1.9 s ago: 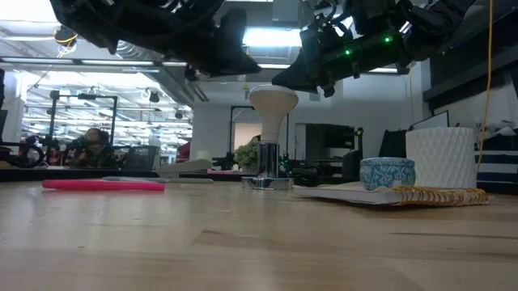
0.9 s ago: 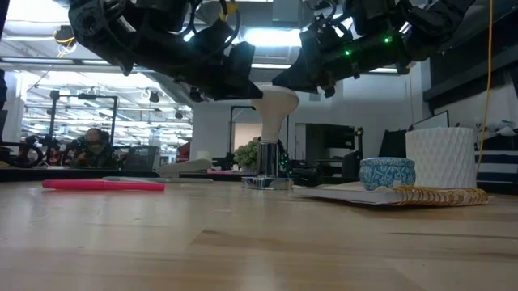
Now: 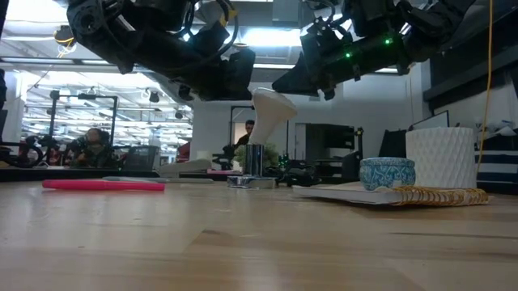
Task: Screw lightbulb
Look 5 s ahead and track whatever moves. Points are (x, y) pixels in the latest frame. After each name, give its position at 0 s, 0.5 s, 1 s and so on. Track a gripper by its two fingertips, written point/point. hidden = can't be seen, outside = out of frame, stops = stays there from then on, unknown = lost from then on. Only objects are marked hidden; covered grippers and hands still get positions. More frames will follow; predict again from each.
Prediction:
white light bulb: (271, 114) (271, 114) (272, 114) (274, 114) (277, 112) (282, 112) stops
chrome lamp socket: (253, 168) (253, 168) (253, 168) (259, 168) (270, 168) (280, 169) stops
robot's left gripper: (249, 97)/(249, 97) (222, 129)/(222, 129) (240, 153)/(240, 153) (254, 153)/(254, 153) (260, 150)/(260, 150) (274, 153)/(274, 153) (271, 147)/(271, 147) (271, 144)/(271, 144) (262, 135)/(262, 135) (239, 112)/(239, 112) (262, 65)/(262, 65)

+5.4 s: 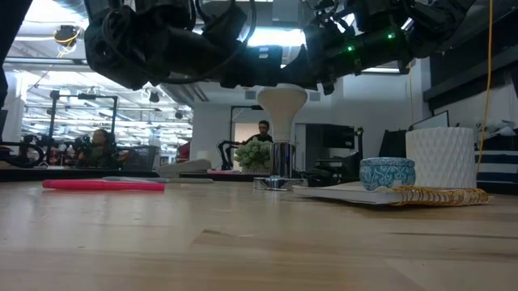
robot's left gripper: (268, 72)/(268, 72) (259, 53)/(259, 53) (257, 70)/(257, 70) (269, 81)/(269, 81) (268, 84)/(268, 84) stops
robot's right gripper: (274, 87)/(276, 90) (274, 87)/(276, 90) (273, 87)/(276, 90) (273, 86)/(276, 88) (272, 83)/(275, 86) (272, 79)/(274, 82) (272, 73)/(275, 76) (276, 67)/(279, 70) (297, 80)/(300, 81) (298, 80)/(302, 82) (297, 80)/(297, 80)

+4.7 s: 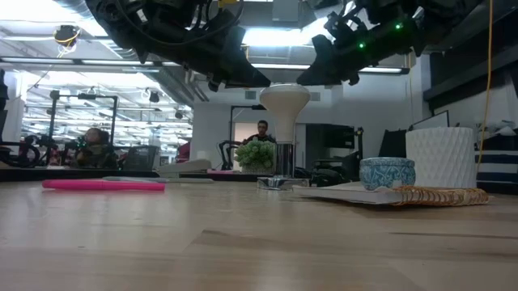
robot's left gripper: (268, 85)/(268, 85) (268, 85)/(268, 85) (268, 85)/(268, 85) (271, 72)/(271, 72) (272, 73)/(272, 73) (266, 86)/(266, 86) (262, 89)/(262, 89) (259, 91)/(259, 91) (259, 91)/(259, 91) (265, 70)/(265, 70) (272, 83)/(272, 83)
robot's right gripper: (298, 81)/(302, 83) (297, 82)/(297, 82) (295, 90)/(295, 90) stops

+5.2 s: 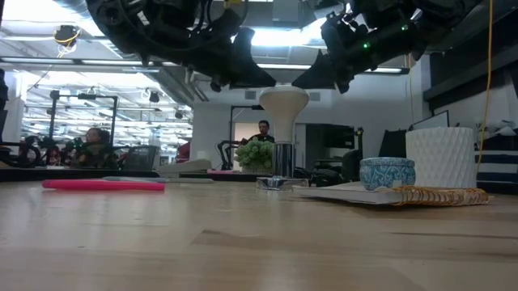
robot's left gripper: (273, 84)/(273, 84) (272, 85)/(272, 85) (272, 86)/(272, 86) (272, 86)/(272, 86) (272, 85)/(272, 85) (272, 86)/(272, 86) (273, 82)/(273, 82) (275, 72)/(275, 72) (268, 89)/(268, 89) (263, 93)/(263, 93) (259, 95)/(259, 95)

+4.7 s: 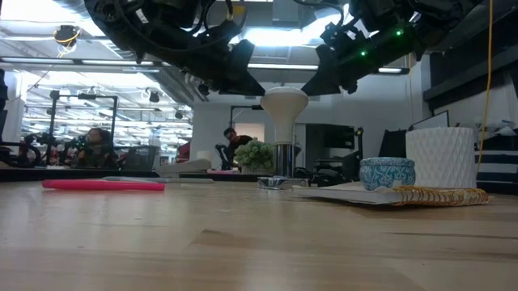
robot's left gripper: (262, 94)/(262, 94) (258, 95)/(258, 95) (257, 95)/(257, 95) (264, 74)/(264, 74) (270, 79)/(270, 79) (266, 88)/(266, 88) stops
robot's right gripper: (299, 98)/(299, 98) (294, 94)/(294, 94) (293, 92)/(293, 92) (294, 93)/(294, 93) (293, 90)/(293, 90) (293, 90)/(293, 90) (292, 89)/(293, 89) (292, 88)/(292, 89) (292, 82)/(292, 82) (297, 90)/(297, 90) (298, 91)/(298, 91)

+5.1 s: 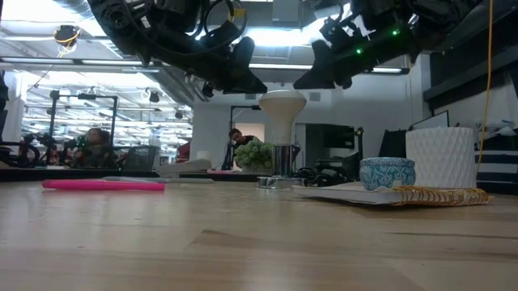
robot's left gripper: (265, 90)/(265, 90) (265, 91)/(265, 91) (266, 87)/(266, 87) (270, 79)/(270, 79) (267, 91)/(267, 91) (263, 98)/(263, 98) (257, 101)/(257, 101) (256, 98)/(256, 98) (267, 67)/(267, 67) (273, 92)/(273, 92) (272, 95)/(272, 95)
robot's right gripper: (295, 86)/(296, 86) (292, 92)/(292, 92) (293, 95)/(293, 95) (293, 96)/(294, 96) (293, 96)/(294, 96) (293, 96)/(293, 97) (289, 95)/(289, 95) stops

